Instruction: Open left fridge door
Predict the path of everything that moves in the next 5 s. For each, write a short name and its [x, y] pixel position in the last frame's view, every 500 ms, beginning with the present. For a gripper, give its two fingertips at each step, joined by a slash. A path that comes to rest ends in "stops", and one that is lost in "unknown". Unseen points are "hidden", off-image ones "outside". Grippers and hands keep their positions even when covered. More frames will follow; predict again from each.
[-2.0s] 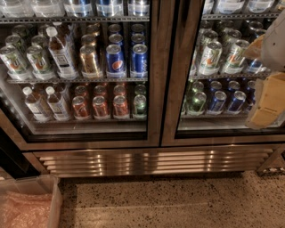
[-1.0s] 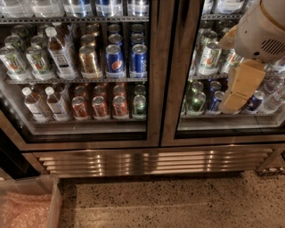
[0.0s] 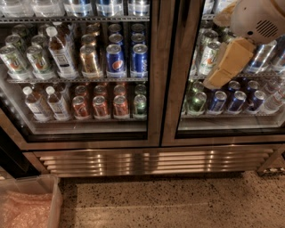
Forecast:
robot gripper: [207, 85]/[214, 20] [196, 81]/[202, 19] [185, 76]/[190, 18] [172, 73]/[176, 19] [164, 72]/[170, 15] [163, 70]/[170, 9] [163, 69]/[170, 8] [164, 70]/[171, 8] [165, 70]/[172, 7] [165, 69]/[172, 6] [161, 67]/[172, 5]

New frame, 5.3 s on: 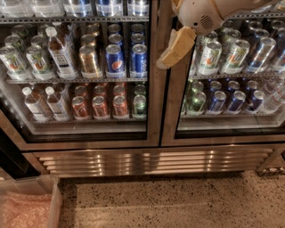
robot gripper: [159, 65]/[171, 4] [155, 58]/[170, 4] [152, 52]/[169, 4] [153, 43]/[170, 5] [155, 35]/[170, 6] [156, 33]/[170, 6] [156, 30]/[171, 6] [158, 28]/[172, 5] [160, 33]/[172, 5] [162, 38]/[172, 5] [173, 49]/[178, 0]

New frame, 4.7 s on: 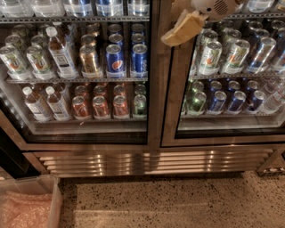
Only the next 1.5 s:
steel-framed glass fridge door: [83, 73] [83, 73] [45, 119] [8, 165]
robot gripper: [163, 40]/[172, 5] [176, 50]/[184, 0] [183, 49]/[194, 0] [187, 47]/[198, 0]

